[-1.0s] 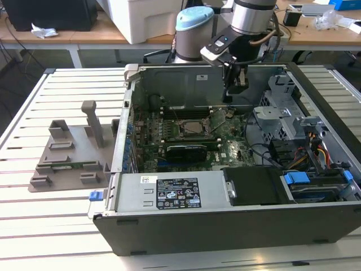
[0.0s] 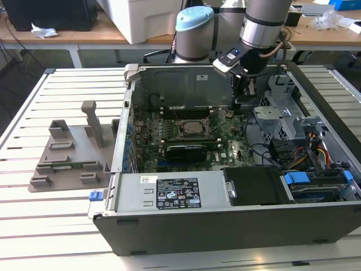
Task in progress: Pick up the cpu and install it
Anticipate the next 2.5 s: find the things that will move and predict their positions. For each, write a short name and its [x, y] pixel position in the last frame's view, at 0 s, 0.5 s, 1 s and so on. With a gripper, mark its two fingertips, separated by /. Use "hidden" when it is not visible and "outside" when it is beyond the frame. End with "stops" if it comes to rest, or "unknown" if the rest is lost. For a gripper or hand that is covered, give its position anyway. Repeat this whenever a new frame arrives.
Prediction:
metal CPU socket lever: [217, 126] [217, 126] [216, 126] [213, 124] [210, 122] [208, 121]
gripper: [234, 108]/[234, 108] [232, 112]/[232, 112] [226, 114]/[226, 114] [223, 114]/[223, 114] [218, 114]/[218, 114] [212, 114]/[212, 114]

